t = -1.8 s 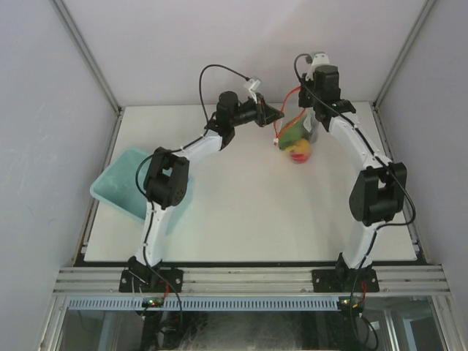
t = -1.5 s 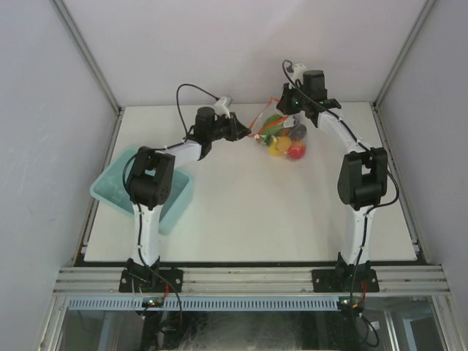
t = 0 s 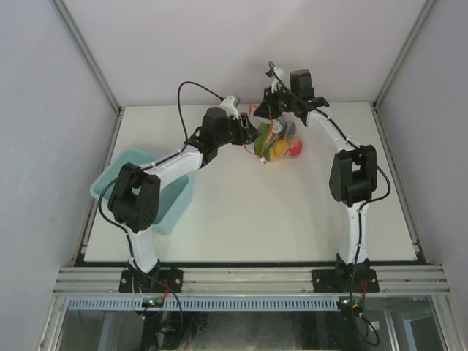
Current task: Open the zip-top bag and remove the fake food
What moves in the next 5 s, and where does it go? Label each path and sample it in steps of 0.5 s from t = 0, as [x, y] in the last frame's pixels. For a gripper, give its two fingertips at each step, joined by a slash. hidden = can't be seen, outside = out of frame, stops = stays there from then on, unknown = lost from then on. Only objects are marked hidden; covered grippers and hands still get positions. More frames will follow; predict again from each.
clear zip-top bag with orange zipper: [274, 136] [274, 136] [274, 137] [274, 138] [274, 138] [275, 138] [275, 138] [276, 138] [269, 137] [259, 137] [253, 137]
green leafy vegetable: [263, 139] [263, 140] [263, 142] [263, 144] [263, 144] [263, 144] [263, 143] [263, 142] [256, 142] [248, 142] [242, 136]
red apple: [293, 147] [293, 146] [293, 146] [293, 145] [292, 145] [292, 145] [293, 143] [294, 141] [285, 140] [273, 139] [266, 142]
orange fruit: [281, 147] [280, 147] [280, 148] [281, 147] [280, 147] [280, 147] [281, 146] [282, 145] [275, 144] [265, 144] [257, 144]
yellow banana: [273, 154] [273, 154] [272, 155] [273, 155] [272, 155] [272, 155] [273, 154] [275, 153] [268, 153] [259, 153] [251, 152]
robot's left gripper: [251, 133]/[260, 133] [251, 137]/[263, 136] [257, 137]/[269, 136] [256, 140]/[271, 139] [252, 139]/[268, 139] [255, 143]/[270, 143] [259, 144]/[270, 143] [262, 147]/[264, 147] [258, 141]/[258, 141] [248, 137]/[248, 137] [241, 130]/[241, 130]
robot's right gripper: [255, 114]/[255, 114] [253, 115]/[253, 115] [252, 118]/[252, 118] [251, 119]/[251, 119] [251, 119]/[251, 119] [251, 119]/[251, 119] [251, 119]/[251, 119] [252, 120]/[252, 120] [252, 120]/[252, 120] [250, 122]/[250, 122] [248, 125]/[248, 125]

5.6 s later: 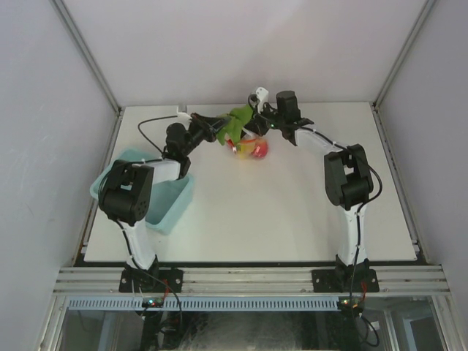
green leafy vegetable: [234, 124] [230, 123] [224, 127] [204, 140] [174, 157] [161, 176] [159, 182] [161, 183] [162, 194] stops
robot's left gripper: [229, 118]/[229, 118] [226, 114]/[226, 114] [223, 117]/[223, 117] [208, 135]/[208, 135] [175, 159]/[175, 159] [158, 174]/[158, 174] [146, 182]/[146, 182] [152, 178]/[155, 173] [145, 188]/[158, 169] [171, 155]/[181, 145] [223, 127]/[228, 125]
robot's right gripper: [246, 126]/[246, 126] [249, 125]/[249, 125] [253, 121]/[254, 121] stops

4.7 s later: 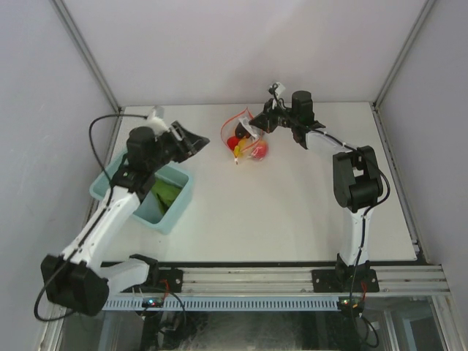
clear zip-top bag with orange zipper: [245, 135] [246, 136] [244, 137] [239, 139] [236, 141] [234, 142] [232, 142] [232, 142] [231, 141] [230, 140] [239, 143]
purple eggplant: [242, 131] [242, 132] [239, 132] [232, 132] [229, 133] [226, 133] [223, 134] [221, 134] [219, 134] [217, 132] [225, 137]
orange fruit: [246, 146] [246, 146] [245, 147] [242, 149] [240, 149] [239, 149] [238, 149] [238, 149] [238, 148] [236, 147] [246, 149]
robot's left gripper: [199, 145]/[207, 140] [234, 125]/[238, 124] [237, 131]/[241, 131] [226, 124]/[234, 124] [225, 129]/[229, 129] [221, 133]/[227, 134] [214, 135]/[221, 135] [212, 138]/[218, 138] [212, 135]/[222, 136] [214, 131]/[224, 132] [217, 136]/[224, 136]
robot's right gripper: [251, 121]/[251, 121] [250, 121]/[250, 121] [245, 123]/[245, 122] [240, 123]/[242, 120] [252, 106]/[256, 103] [246, 118]/[250, 117] [245, 120]/[253, 117] [250, 124]/[257, 122] stops

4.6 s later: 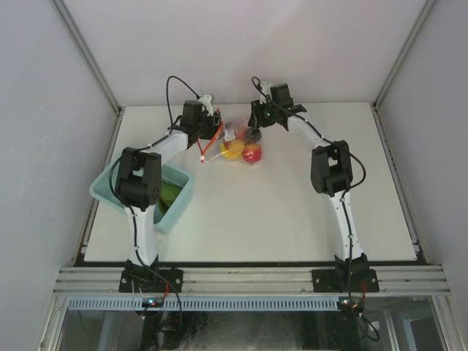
clear zip-top bag with orange zipper: [230, 140] [240, 143] [251, 147] [241, 149] [238, 149] [235, 151] [235, 150] [236, 149] [238, 146] [238, 147] [239, 151]
purple eggplant: [216, 132] [227, 137] [237, 143] [226, 143] [222, 144] [221, 145] [221, 145] [223, 144] [224, 143] [224, 144] [222, 148]
red apple: [252, 153] [262, 152] [273, 151] [263, 154] [261, 154] [258, 154] [259, 154] [261, 154] [262, 154] stops
orange fruit: [235, 147] [247, 150] [259, 153] [248, 154] [245, 154] [241, 155] [242, 155] [244, 155] [245, 154] stops
yellow banana: [228, 152] [240, 156] [253, 160] [242, 162] [239, 162] [236, 164] [237, 164] [239, 163] stops
dark round fruit: [253, 135] [258, 135] [263, 135] [254, 137] [253, 138] [253, 138] [255, 138] [256, 138] [257, 137] stops
pink peach: [241, 134] [246, 136] [251, 138] [244, 138] [241, 139] [241, 138] [242, 138] [243, 139] stops
small red fruit: [228, 143] [238, 147] [248, 151] [237, 151] [234, 153] [232, 156] [233, 156] [234, 155] [237, 152] stops
robot's left gripper: [212, 132]/[224, 133] [219, 138]/[225, 138] [245, 152]/[251, 153] [230, 142]/[239, 144] [216, 141]/[230, 144] [214, 148]/[227, 151] [217, 149]/[228, 151] [220, 149]/[229, 152] [220, 148]/[233, 150] [224, 149]/[231, 150] [219, 155]/[227, 155]
robot's right gripper: [250, 125]/[257, 123] [248, 125]/[256, 123] [249, 129]/[260, 126] [247, 123]/[257, 119] [245, 129]/[255, 125] [244, 128]/[254, 124] [242, 130]/[251, 126] stops

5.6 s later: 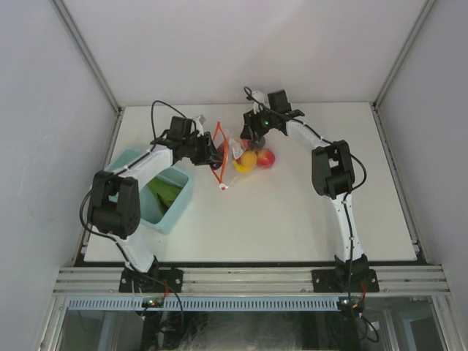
purple eggplant: [219, 155] [210, 162] [203, 164] [192, 162] [177, 160] [157, 162] [151, 170] [147, 178] [146, 181] [148, 184] [149, 184]
robot's left gripper: [215, 162]/[222, 160] [207, 172]/[215, 170] [197, 175]/[206, 174] [184, 174]/[194, 173] [169, 170]/[179, 169] [151, 180]/[161, 176] [151, 193]/[158, 186] [152, 199]/[158, 191] [153, 202]/[158, 194] [149, 207]/[162, 186] [146, 189]/[164, 172]

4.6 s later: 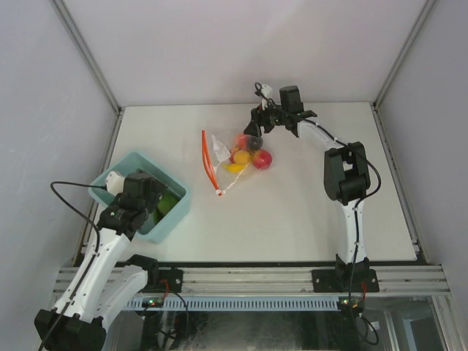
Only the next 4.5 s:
yellow banana: [234, 167] [234, 167] [234, 167] [234, 167] [234, 167] [234, 166] [232, 163] [231, 160] [231, 157] [232, 154]
small red fruit: [235, 157] [235, 157] [235, 157] [235, 157] [235, 157] [235, 157] [234, 154] [232, 151] [230, 149] [227, 148]
robot's left gripper: [147, 206]/[161, 185] [150, 177]/[171, 165] [189, 150]/[189, 150] [203, 156]/[203, 156] [215, 156]/[215, 156] [227, 150]/[229, 150] [234, 151]/[238, 150] [236, 157]/[243, 157] [234, 157]/[239, 157] [229, 157]/[232, 156]
robot's right gripper: [244, 132]/[252, 125] [244, 132]/[252, 125] [245, 132]/[252, 124] [245, 132]/[253, 125] [251, 154]/[254, 143] [254, 161]/[253, 145] [249, 159]/[247, 147] [249, 159]/[248, 151] [250, 155]/[250, 154] [251, 154]/[250, 154]

